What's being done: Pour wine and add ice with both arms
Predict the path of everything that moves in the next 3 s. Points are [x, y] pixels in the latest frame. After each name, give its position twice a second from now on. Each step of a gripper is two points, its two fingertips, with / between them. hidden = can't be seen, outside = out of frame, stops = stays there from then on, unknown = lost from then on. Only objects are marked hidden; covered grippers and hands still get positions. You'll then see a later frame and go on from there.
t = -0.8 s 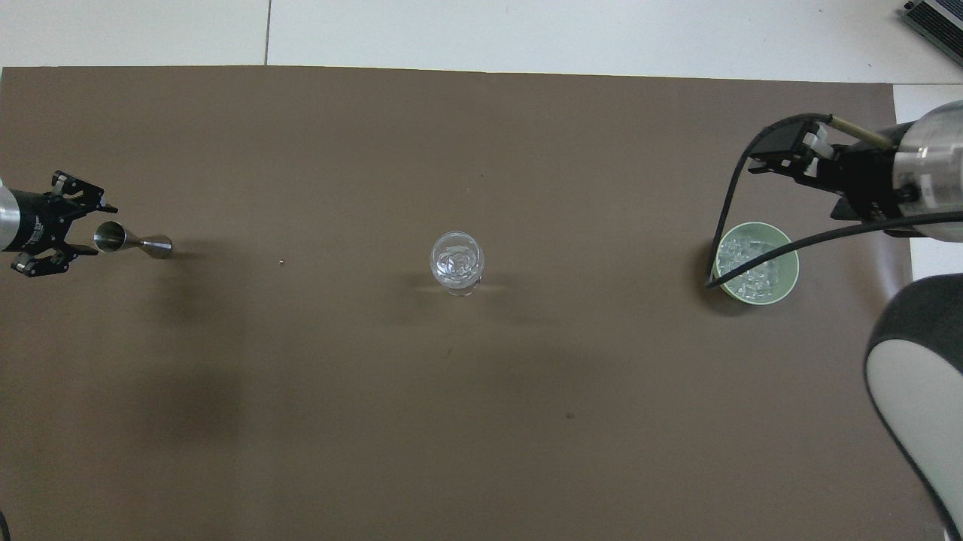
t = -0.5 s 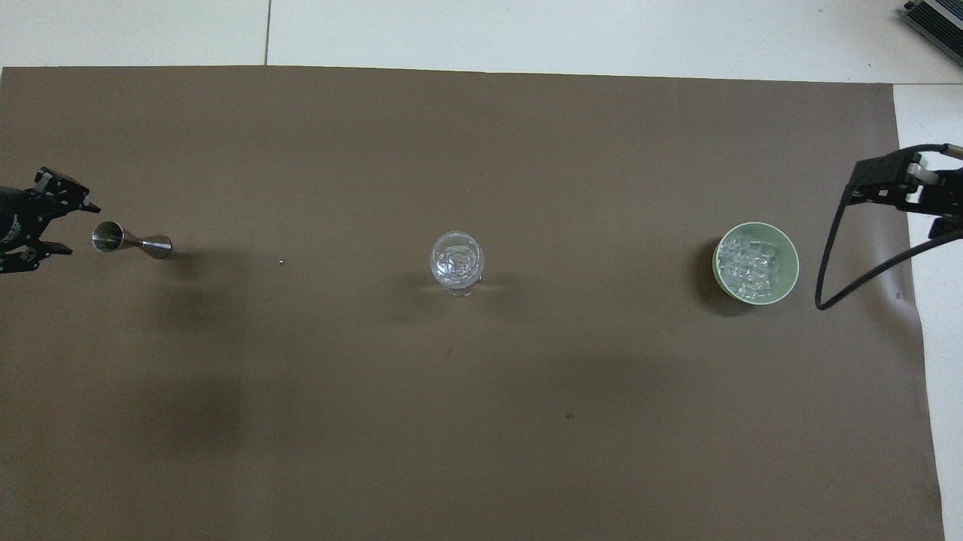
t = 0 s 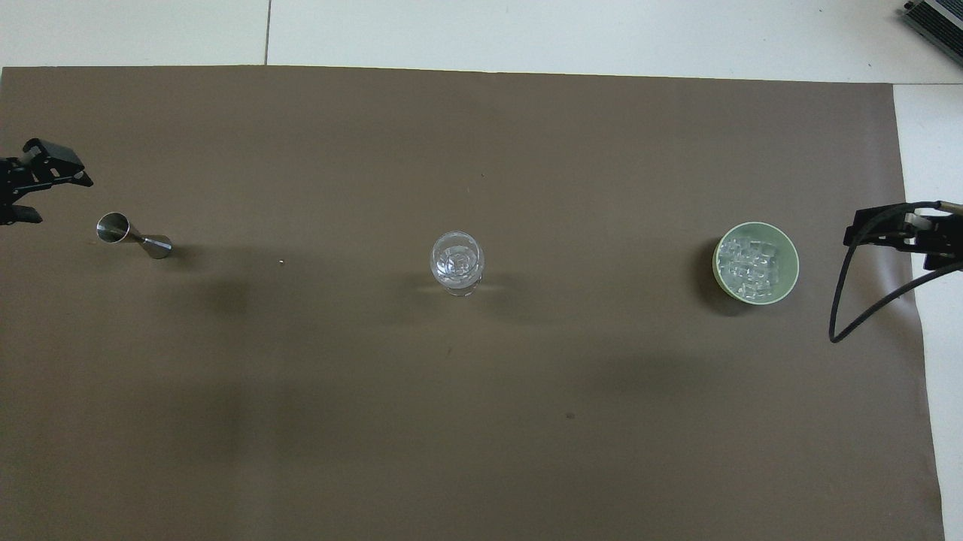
robot's left gripper: [82, 178]/[35, 212] [91, 167]/[27, 189] [85, 191]/[3, 200] [83, 192]/outside [49, 216]/outside [74, 243]/outside [73, 242]/outside
robot's right gripper: [925, 259]/[850, 237] [915, 260]/[839, 242] [917, 259]/[840, 242] [925, 260]/[847, 243] [938, 287]/[856, 271] stops

